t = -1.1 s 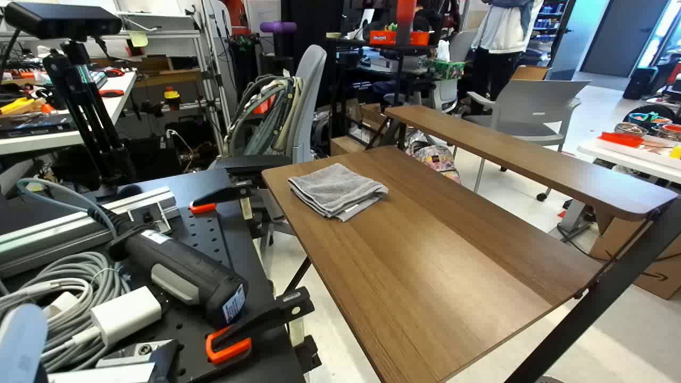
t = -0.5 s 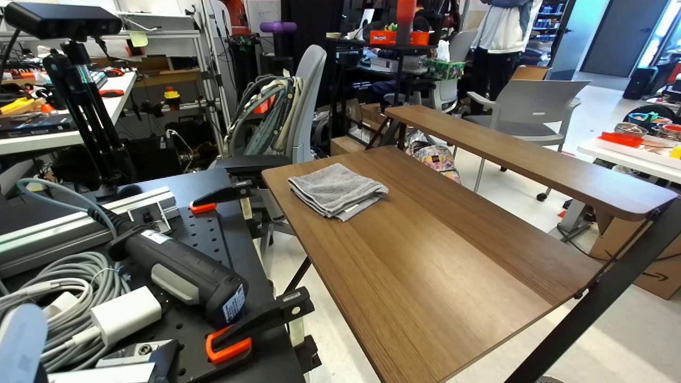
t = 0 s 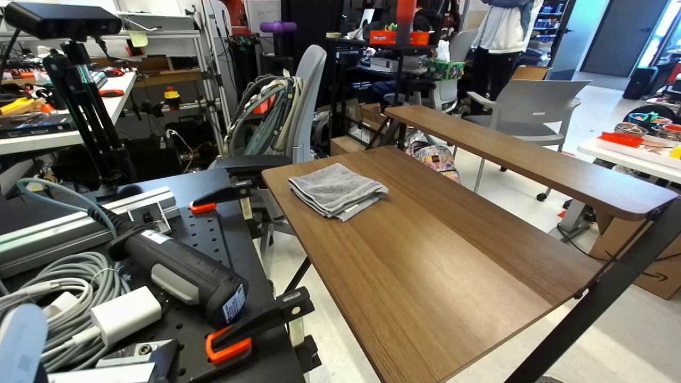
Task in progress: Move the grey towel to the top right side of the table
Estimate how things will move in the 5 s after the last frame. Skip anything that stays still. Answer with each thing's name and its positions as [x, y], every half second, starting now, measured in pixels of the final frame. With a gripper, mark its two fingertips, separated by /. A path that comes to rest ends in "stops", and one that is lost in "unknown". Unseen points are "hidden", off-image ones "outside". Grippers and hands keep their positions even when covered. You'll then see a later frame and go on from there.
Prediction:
folded grey towel: [337, 190] [337, 190] [337, 190] [337, 190] [337, 190] [337, 190] [337, 190] [337, 190] [338, 191] [345, 195] [359, 202]
gripper: outside outside [191, 10]/[220, 22] [280, 77]/[293, 62] [299, 92]/[312, 75] [297, 96]/[309, 80] [309, 127]/[317, 108] [327, 162]/[334, 142] [334, 184]/[341, 165] [345, 200]/[351, 181] [356, 208]/[363, 189]

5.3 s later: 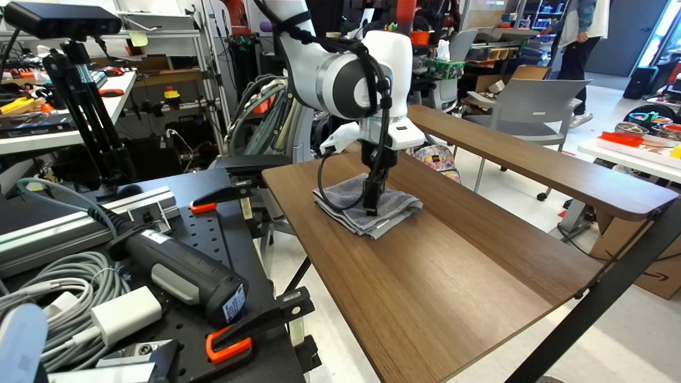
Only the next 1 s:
folded grey towel: [366, 205] [409, 224] [450, 243]
gripper: [372, 218]/[378, 199] [412, 234]/[421, 212] [449, 259]/[463, 234]

